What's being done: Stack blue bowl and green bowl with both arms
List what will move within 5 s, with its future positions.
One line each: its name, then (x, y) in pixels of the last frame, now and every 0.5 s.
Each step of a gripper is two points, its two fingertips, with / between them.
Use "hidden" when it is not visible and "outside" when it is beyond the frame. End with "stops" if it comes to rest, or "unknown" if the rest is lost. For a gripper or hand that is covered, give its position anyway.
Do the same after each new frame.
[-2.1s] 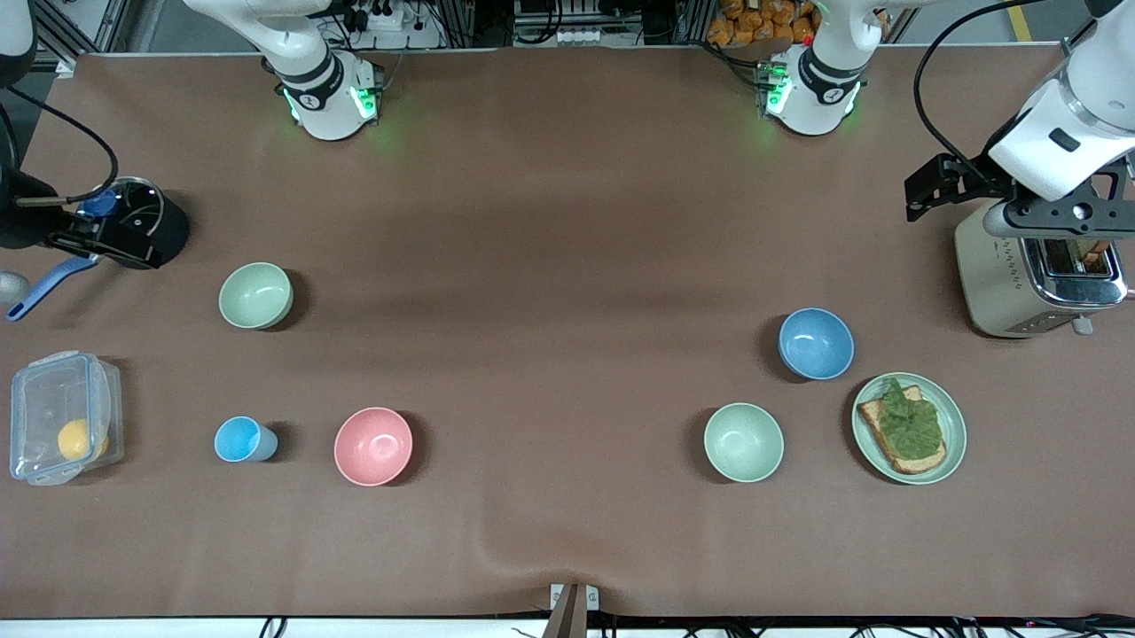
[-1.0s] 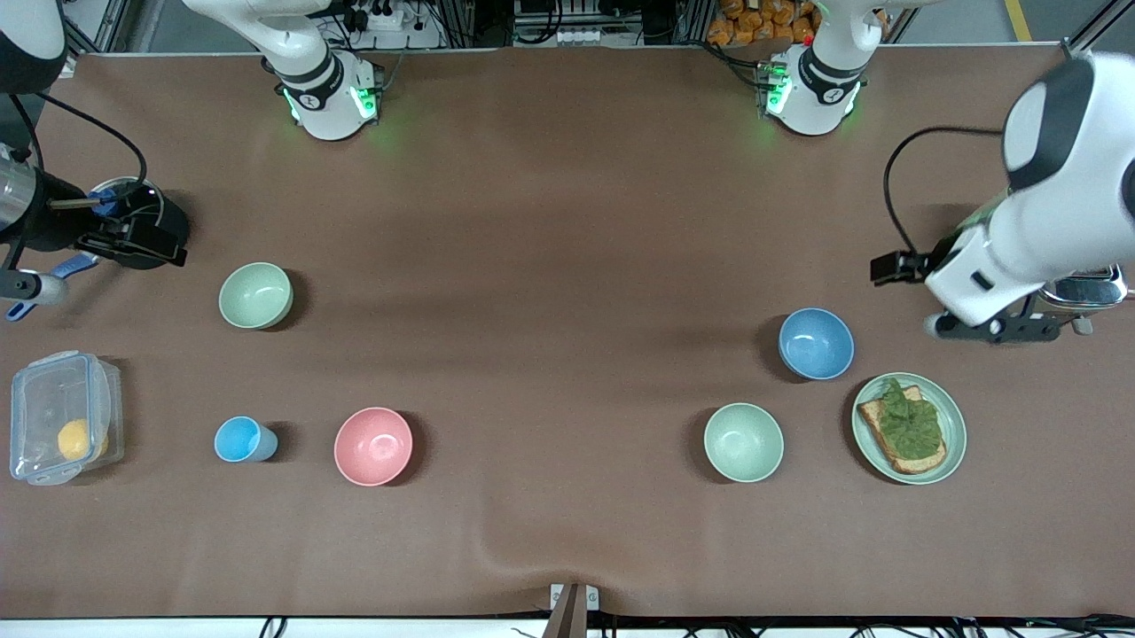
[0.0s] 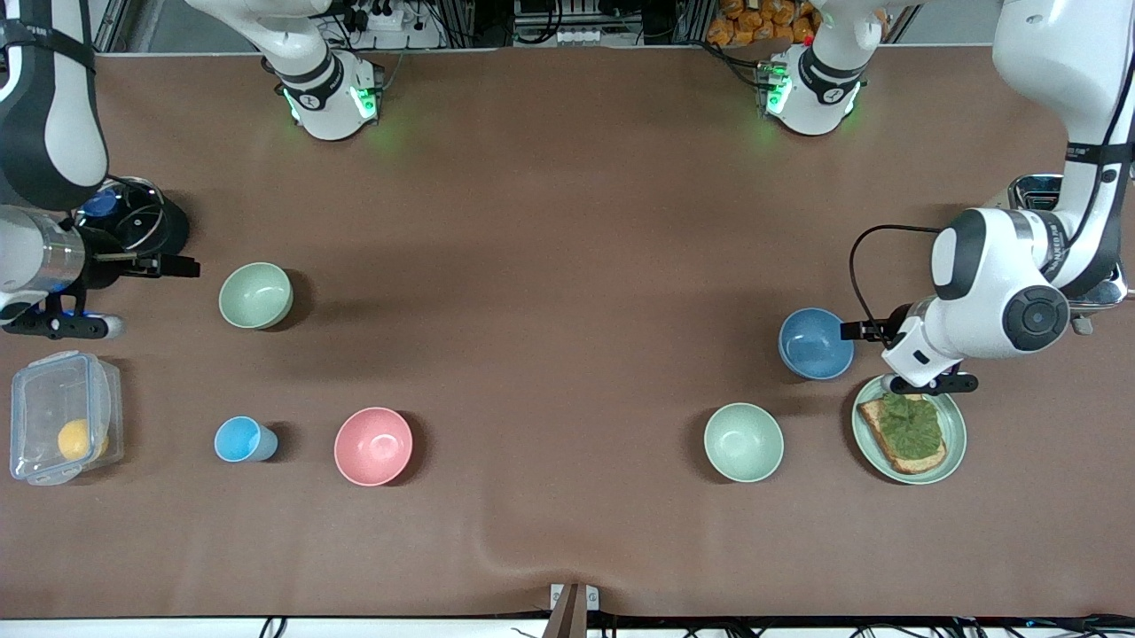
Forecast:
green bowl: (255, 296) (255, 296) (255, 296) (255, 296) (255, 296) (262, 287) (304, 279) (359, 273) (442, 268) (501, 271) (522, 276)
blue bowl: (816, 344) (816, 344) (816, 344) (821, 346) (835, 353) (848, 358) (844, 357) (835, 352) (744, 324) (662, 300) (637, 296)
robot's left gripper: (847, 334)/(897, 332) (840, 343)/(887, 340) (828, 348)/(869, 345) (841, 348)/(850, 348) (864, 355)/(867, 355) (876, 358)/(880, 358) (890, 359)/(894, 358) (884, 354)/(888, 353) (777, 327)/(781, 326) (681, 292)/(685, 292) (673, 296)/(676, 295)
robot's right gripper: (137, 267)/(196, 270) (172, 265)/(223, 270) (184, 264)/(225, 269) (202, 273)/(235, 278) (215, 278)/(241, 284) (232, 280)/(236, 280) (256, 270)/(258, 270) (317, 260)/(319, 261) (419, 252)/(420, 253) (480, 256)/(482, 256) (504, 260)/(505, 261)

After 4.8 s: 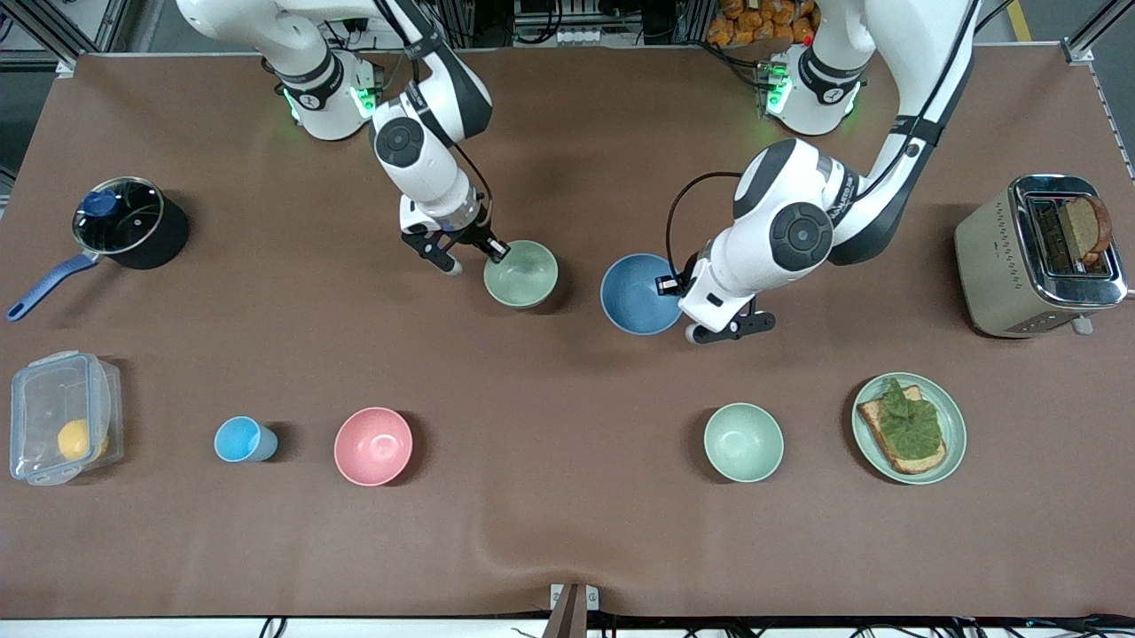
blue bowl: (642, 294) (631, 297) (621, 300) (601, 302) (576, 294) (555, 277) (538, 279) stops
robot's left gripper: (673, 290)/(677, 289) (678, 311)/(681, 310) (662, 307)/(666, 307) (629, 303)/(632, 303) (605, 291)/(609, 290) (582, 271)/(585, 270) (570, 273)/(573, 273) (553, 267)/(556, 266) (540, 279)/(570, 272) (586, 332)/(635, 316) (673, 380)/(726, 362)
robot's right gripper: (497, 258)/(499, 259) (510, 262)/(511, 263) (505, 257)/(519, 268) (497, 250)/(526, 276) (466, 240)/(498, 273) (416, 237)/(450, 271) (399, 243)/(431, 279) (397, 246)/(426, 284) (396, 252)/(424, 291) (385, 257)/(411, 296) (344, 253)/(370, 293)

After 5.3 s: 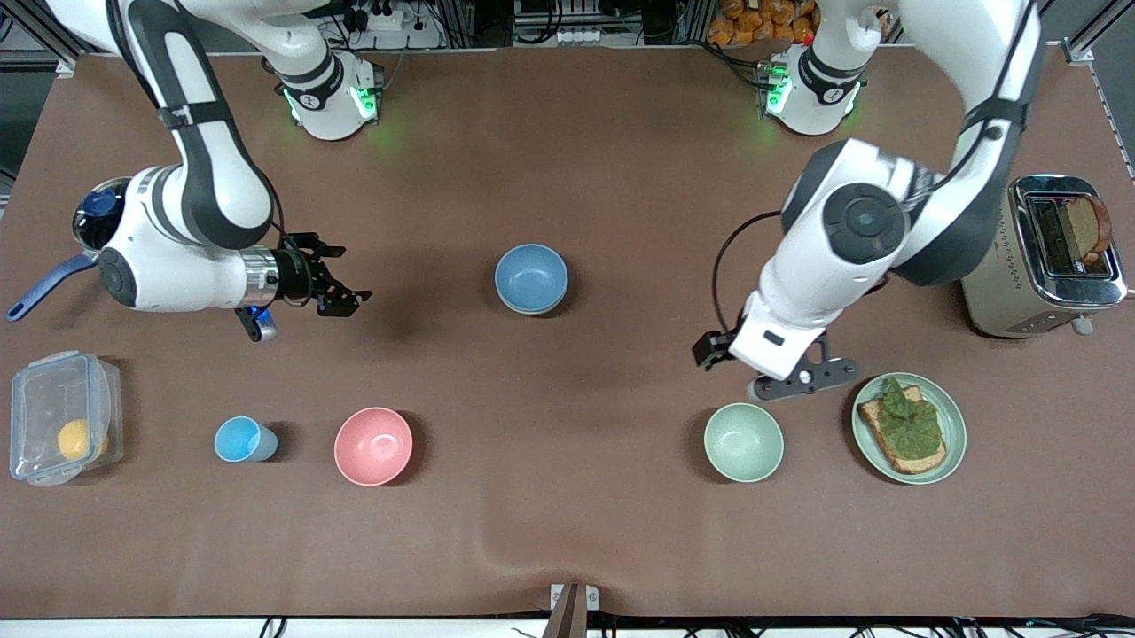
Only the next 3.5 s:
robot's left gripper: (708, 366)/(765, 353) (773, 346)/(836, 336) (871, 287)/(943, 282) (915, 221)/(990, 216) (936, 214)/(1013, 218) (942, 218)/(1020, 223) (945, 209)/(1022, 215) (942, 209)/(1019, 215)
robot's right gripper: (344, 253)/(368, 293) (284, 254)/(308, 294) (186, 261)/(215, 299) (127, 252)/(176, 279) (81, 239)/(140, 258) (65, 227)/(132, 234) (78, 226)/(147, 231) (88, 226)/(158, 230)

